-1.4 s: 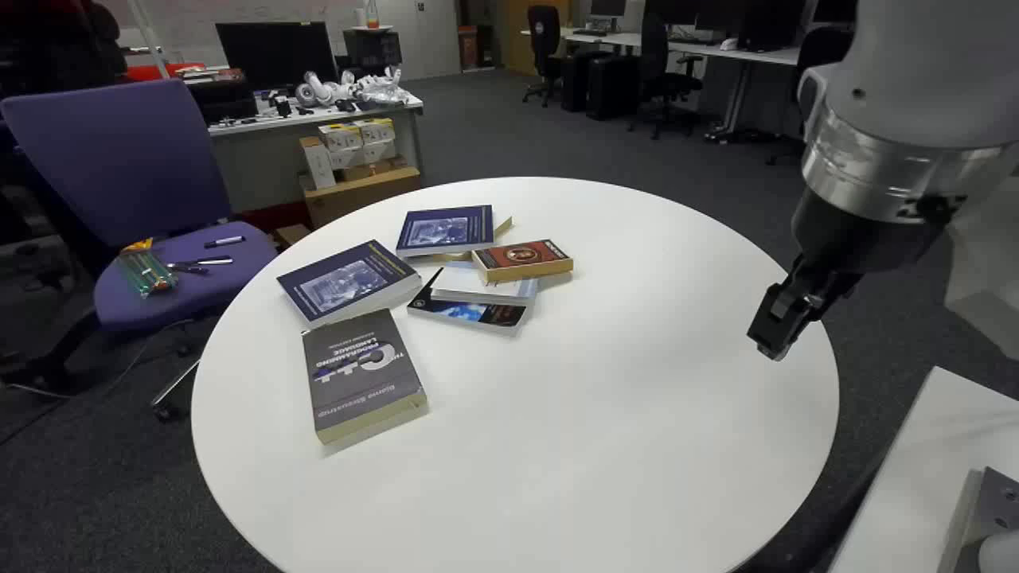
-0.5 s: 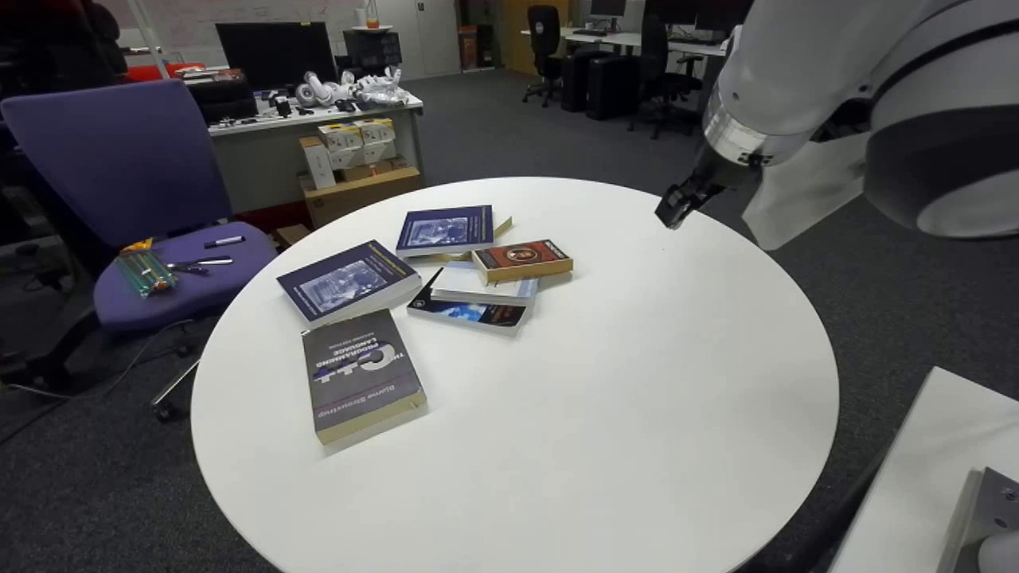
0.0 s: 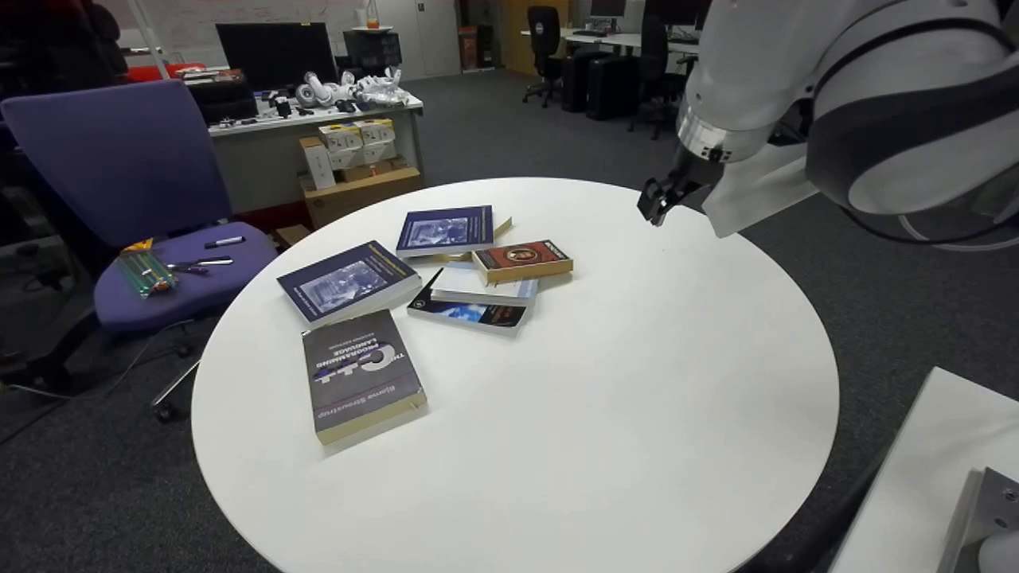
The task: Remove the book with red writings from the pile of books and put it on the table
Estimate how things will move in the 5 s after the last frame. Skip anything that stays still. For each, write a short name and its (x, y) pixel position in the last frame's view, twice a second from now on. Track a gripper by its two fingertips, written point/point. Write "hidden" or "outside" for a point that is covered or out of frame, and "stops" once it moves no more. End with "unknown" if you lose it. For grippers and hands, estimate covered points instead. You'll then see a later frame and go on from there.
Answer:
gripper: (710, 191)/(655, 219) (704, 196)/(646, 220) (671, 174)/(616, 196) (649, 216)/(598, 224) (608, 238)/(562, 235) (609, 230)/(562, 226) (595, 236)/(550, 224) (567, 233)/(532, 213) (557, 244)/(528, 222) (552, 258)/(523, 237) (553, 264)/(524, 243)

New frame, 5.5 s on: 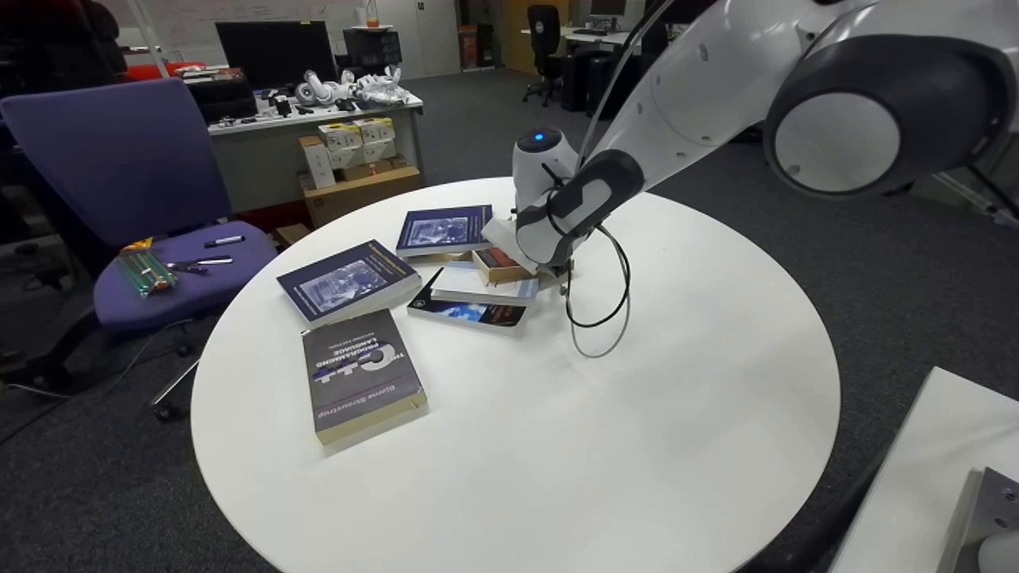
gripper: (555, 274)/(526, 253) (554, 274)/(527, 253) (549, 263)/(536, 252) (546, 256)/(539, 251) (545, 249)/(538, 244) (549, 228)/(542, 222) (561, 225)/(553, 220) (577, 229)/(552, 215) (587, 239)/(551, 222) (575, 241)/(543, 218) (567, 258)/(539, 233)

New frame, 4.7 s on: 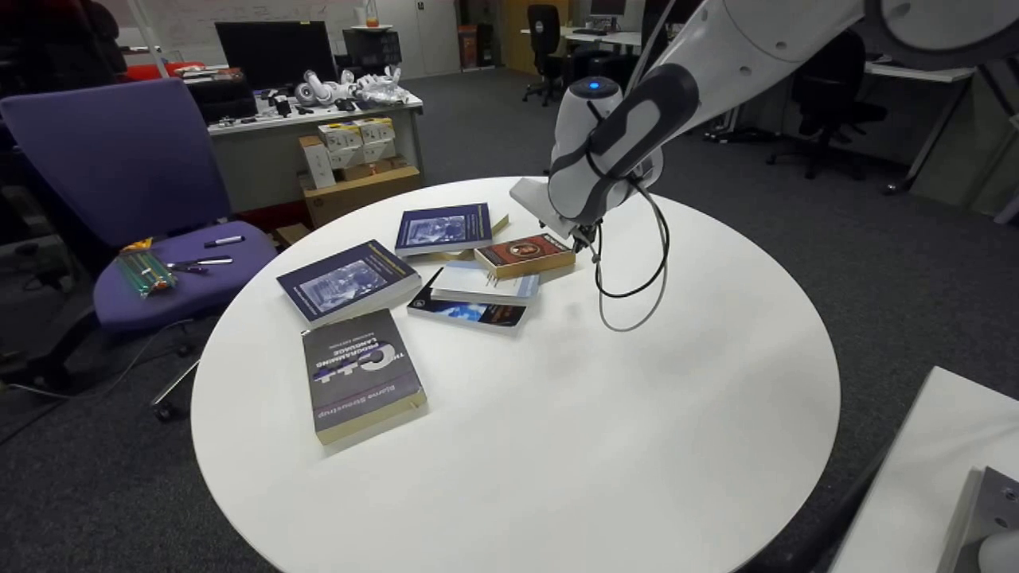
red paperback book: (524, 256) (524, 257) (524, 258) (524, 259) (522, 257) (520, 251) (520, 239) (531, 230) (556, 234) (594, 243) (616, 267)
gripper: (574, 250)/(544, 227) (563, 257)/(537, 230) (556, 266)/(532, 238) (549, 272)/(529, 248) (544, 261)/(537, 251) (543, 253)/(538, 246) (538, 235)/(533, 227) (549, 218)/(543, 210) (583, 212)/(575, 204) (626, 221)/(615, 215) (650, 250)/(638, 245)

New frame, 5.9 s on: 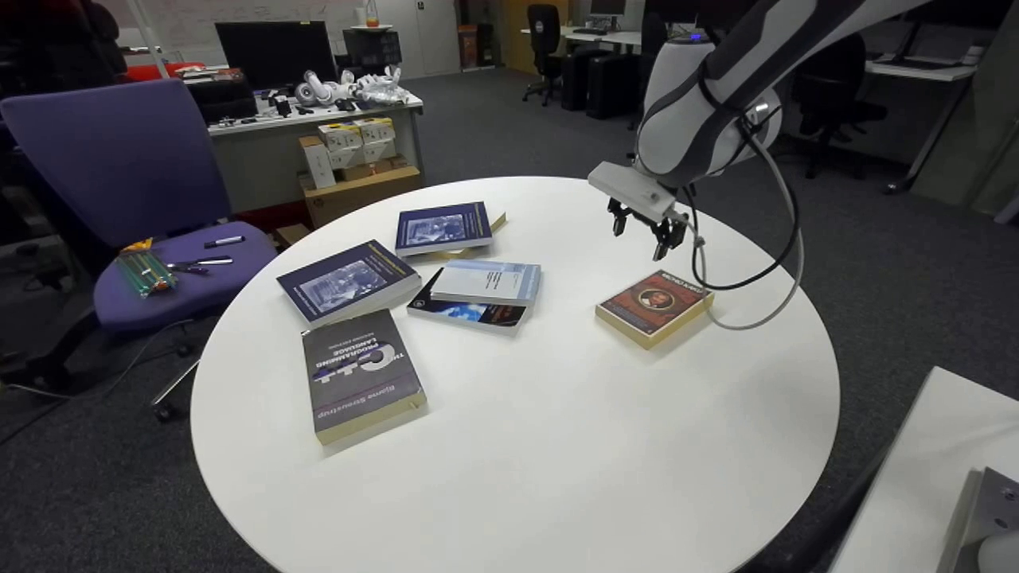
gripper: (655, 257)/(619, 236) (645, 278)/(612, 258) (647, 287)/(614, 269) (648, 290)/(615, 273) (649, 293)/(616, 276) (652, 303)/(619, 287) (651, 304)/(617, 288) (656, 309)/(619, 294) (670, 310)/(630, 297) (671, 300)/(631, 286) (641, 273)/(601, 256)

